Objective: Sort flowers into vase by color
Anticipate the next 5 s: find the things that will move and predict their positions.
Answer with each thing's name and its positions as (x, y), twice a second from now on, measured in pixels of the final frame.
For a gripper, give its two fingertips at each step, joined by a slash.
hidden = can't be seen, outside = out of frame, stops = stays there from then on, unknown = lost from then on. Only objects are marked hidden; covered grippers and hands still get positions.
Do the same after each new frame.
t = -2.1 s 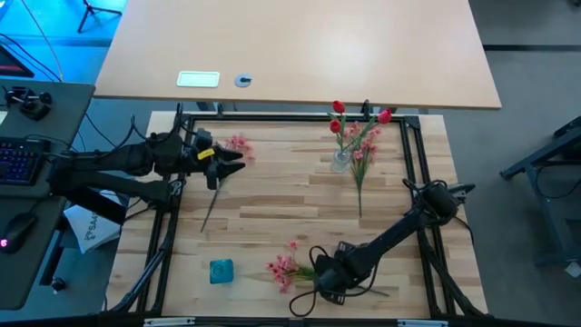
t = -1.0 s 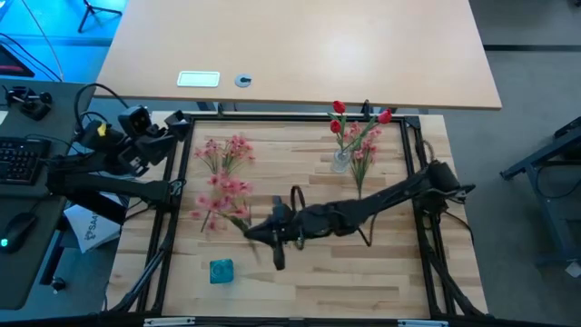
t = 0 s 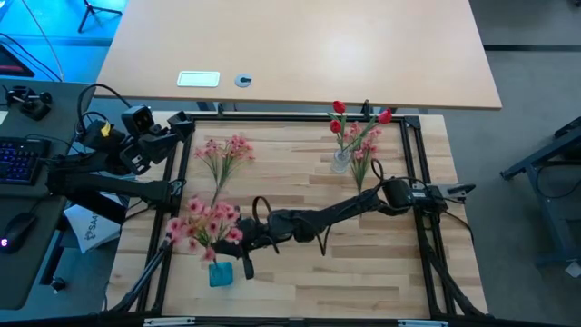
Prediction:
pink flower bunch: (205, 229) (210, 236) (221, 247) (221, 243) stops
robot's left gripper: (195, 125)/(181, 135) (195, 125)/(181, 135) (195, 124)/(181, 134) (195, 124)/(182, 133) (220, 130)/(211, 137) (226, 141)/(228, 148) (203, 170)/(213, 172) (207, 182)/(219, 182) (216, 181)/(227, 183) (214, 180)/(225, 182) (209, 187)/(220, 188)
robot's right gripper: (209, 250)/(209, 250) (210, 251)/(210, 249) (222, 270)/(217, 249) (261, 247)/(258, 226) (314, 243)/(311, 222) (341, 240)/(347, 224) (349, 245)/(357, 234) (342, 247)/(347, 235) (331, 229)/(339, 221) (329, 225)/(337, 216) (329, 224)/(337, 215)

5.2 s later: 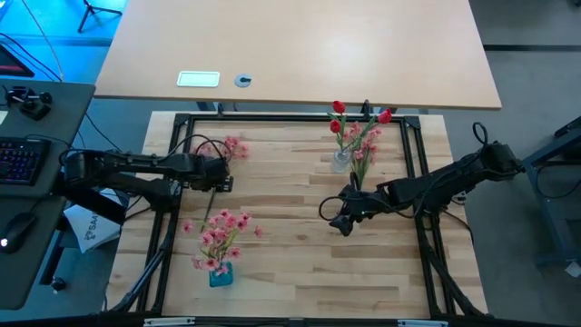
pink flower bunch: (221, 172) (230, 160) (235, 142) (214, 133) (180, 148) (146, 167) (126, 191) (147, 225) (179, 237) (189, 258) (198, 263)
robot's left gripper: (209, 186)/(220, 187) (222, 180)/(222, 181) (233, 157)/(233, 157) (209, 152)/(209, 152) (193, 178)/(193, 178) (157, 201)/(157, 201) (157, 232)/(157, 232) (166, 262)/(166, 262) (196, 262)/(196, 262) (207, 270)/(207, 270) (207, 275)/(207, 275)
robot's right gripper: (329, 224)/(337, 215) (329, 224)/(337, 215) (329, 224)/(337, 215) (328, 223)/(337, 215) (321, 220)/(330, 217) (318, 216)/(327, 216) stops

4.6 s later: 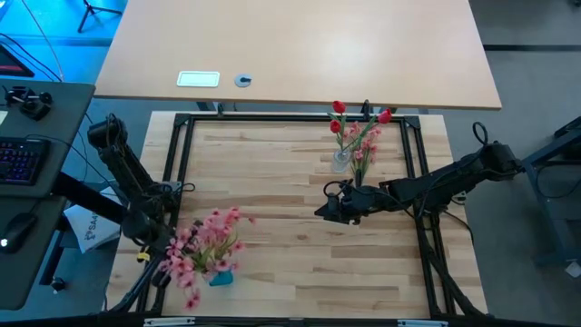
pink flower bunch: (190, 262) (200, 263) (201, 274) (212, 283) (224, 291) (231, 296) stops
robot's left gripper: (205, 273)/(205, 273) (210, 270)/(210, 271) (212, 268)/(202, 280) (202, 279)/(186, 291) (177, 265)/(158, 275) (180, 149)/(176, 162) (192, 173)/(185, 183) (214, 164)/(207, 172) (248, 137)/(243, 143) (250, 126)/(246, 133) (255, 128)/(251, 134)
robot's right gripper: (314, 214)/(323, 218) (314, 213)/(323, 218) (314, 213)/(323, 218) (314, 213)/(323, 218) (315, 211)/(323, 216) (314, 208)/(323, 212) (311, 203)/(318, 208) (311, 202)/(318, 205) (310, 204)/(317, 202) (348, 212)/(360, 206) (355, 189)/(369, 185)

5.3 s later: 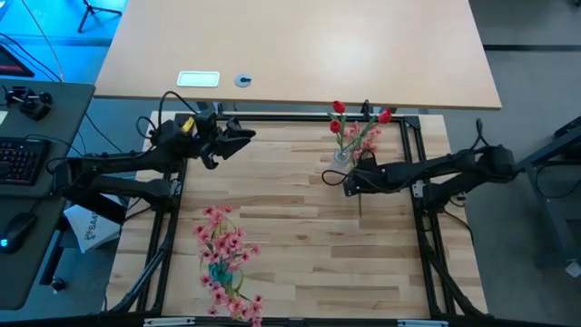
pink flower bunch: (361, 161) (361, 161) (360, 165) (374, 180) (359, 232) (321, 204) (291, 173) (269, 154) (248, 134) (232, 135) (232, 134)
robot's left gripper: (255, 133)/(250, 139) (255, 136)/(250, 140) (255, 138)/(250, 142) (255, 138)/(250, 142) (256, 135)/(250, 139) (254, 133)/(248, 137) (245, 129)/(238, 134) (251, 150)/(244, 157) (257, 169)/(251, 179) (255, 181)/(248, 190) (257, 179)/(250, 189)
robot's right gripper: (352, 184)/(366, 181) (350, 185)/(364, 183) (365, 187)/(366, 187) (386, 204)/(386, 204) (392, 261)/(392, 261) (333, 251)/(333, 251) (302, 206)/(302, 206) (277, 205)/(277, 205) (266, 187)/(266, 187) (258, 188)/(258, 188) (257, 185)/(257, 185)

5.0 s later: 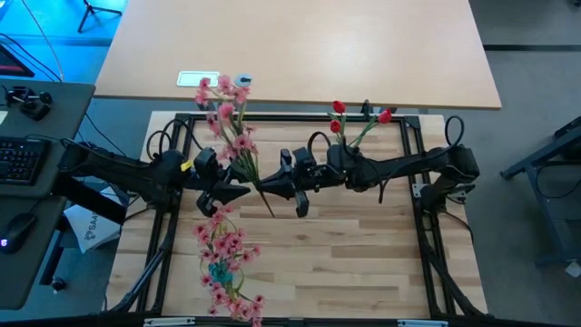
pink flower bunch: (232, 134) (226, 140) (233, 135) (230, 136) (231, 139) (212, 140) (183, 139) (130, 134) (159, 137) (147, 149) (133, 166)
robot's left gripper: (257, 179)/(250, 189) (269, 177)/(264, 187) (261, 176)/(255, 186) (262, 180)/(258, 188) (262, 182)/(261, 183) (241, 164)/(241, 164) (202, 179)/(202, 179) (174, 183)/(174, 183) (181, 174)/(181, 174) (161, 213)/(161, 213) (154, 222)/(154, 222)
robot's right gripper: (257, 185)/(257, 185) (257, 188)/(257, 188) (259, 186)/(259, 186) (259, 186)/(259, 186) (259, 189)/(259, 188) (273, 189)/(269, 169) (286, 194)/(285, 177) (282, 200)/(285, 185) (288, 222)/(289, 203) (286, 208)/(293, 194) (287, 194)/(297, 186)

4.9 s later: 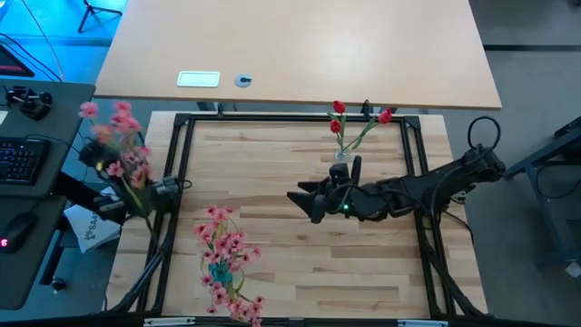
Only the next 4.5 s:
pink flower bunch: (224, 243) (224, 243) (224, 243) (224, 242) (222, 240) (221, 240) (211, 241) stops
pink flower bunch: (231, 296) (231, 296) (231, 296) (230, 296) (230, 295) (233, 294) (240, 283) (241, 274) stops
pink flower bunch: (123, 159) (161, 193) (172, 218) (177, 232) (186, 243) (174, 250) (163, 263) (160, 266) (162, 265) (166, 258)
robot's left gripper: (147, 217)/(147, 217) (175, 246)/(175, 247) (193, 256)/(193, 256) (199, 261)/(199, 261) (204, 268)/(203, 269) (206, 268)/(200, 277) (202, 277)/(190, 290) (206, 275)/(195, 289) (198, 272)/(186, 285) (199, 263)/(187, 277)
robot's right gripper: (288, 193)/(298, 184) (285, 206)/(293, 196) stops

